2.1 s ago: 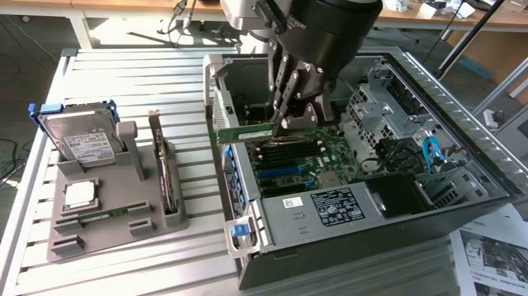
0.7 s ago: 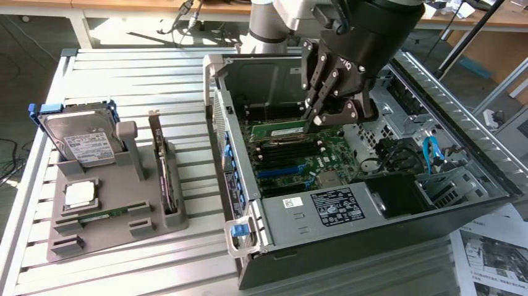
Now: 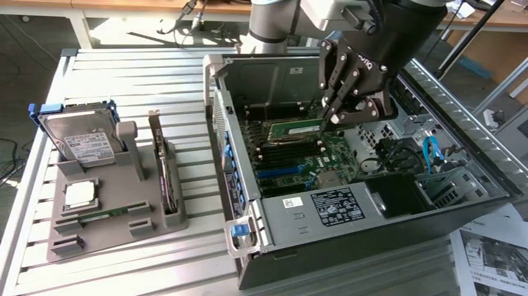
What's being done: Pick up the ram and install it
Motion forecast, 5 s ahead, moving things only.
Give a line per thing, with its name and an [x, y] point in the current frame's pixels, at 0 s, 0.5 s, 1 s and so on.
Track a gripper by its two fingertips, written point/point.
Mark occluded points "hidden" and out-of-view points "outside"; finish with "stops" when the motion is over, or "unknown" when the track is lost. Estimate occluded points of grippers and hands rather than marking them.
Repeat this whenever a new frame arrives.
green RAM stick: [314, 127] [327, 125] [339, 124] [350, 123] [361, 122] [372, 121] [382, 120] [386, 120] [390, 119] [390, 119] [388, 123]
gripper: [324, 122]/[325, 124] [339, 120]/[340, 123] [350, 119]/[351, 121] [363, 118]/[365, 120] [373, 117]/[375, 119] [382, 116]/[384, 118] [391, 115]/[393, 117] [399, 114]/[400, 116] stops

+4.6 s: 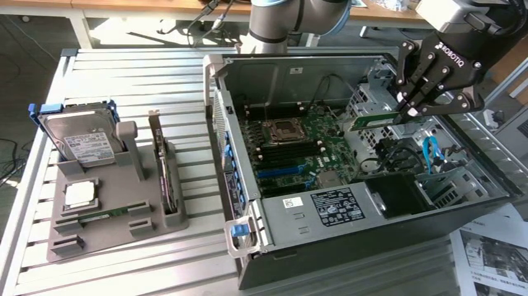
green RAM stick: [390, 119] [387, 124] [384, 129] [381, 133] [378, 138] [375, 142] [372, 146] [369, 149] [365, 152] [362, 155] [359, 156]
gripper: [399, 114]/[400, 116] [397, 117]/[398, 119] [391, 124]/[393, 126] [388, 128]/[390, 130] [384, 134]/[385, 136] [381, 138]/[383, 140] [378, 142]/[380, 144] [375, 147]/[376, 149] [371, 151]/[372, 153] [365, 152]/[366, 154] [359, 153]/[360, 155]

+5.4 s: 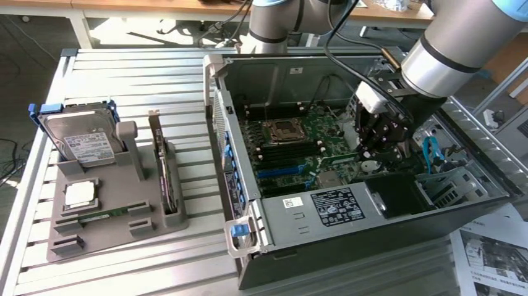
green RAM stick: [356, 156] [356, 155] [354, 152] [350, 146] [344, 136] [339, 132] [334, 129] [325, 130] [317, 131] [308, 132] [304, 135]
gripper: [359, 153]/[360, 155] [358, 153]/[359, 155] [357, 151]/[358, 153] [352, 143]/[353, 145] [346, 134]/[347, 136] [340, 127]/[341, 128] [335, 126]/[336, 127] [325, 123]/[326, 125] [310, 124]/[311, 126] [306, 128]/[307, 130] [305, 132]/[305, 134]

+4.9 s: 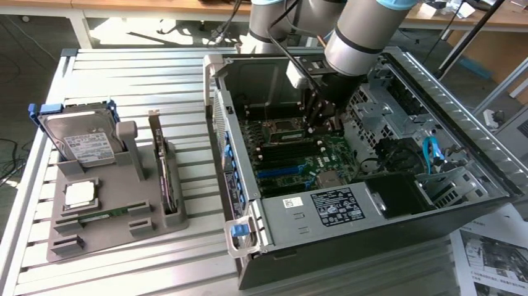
green RAM stick: [305, 134] [302, 139] [299, 142] [298, 143] [298, 144] [297, 144] stops
gripper: [305, 131]/[306, 133] [303, 136]/[304, 138] [302, 139]/[302, 140] [301, 140]/[302, 142] stops

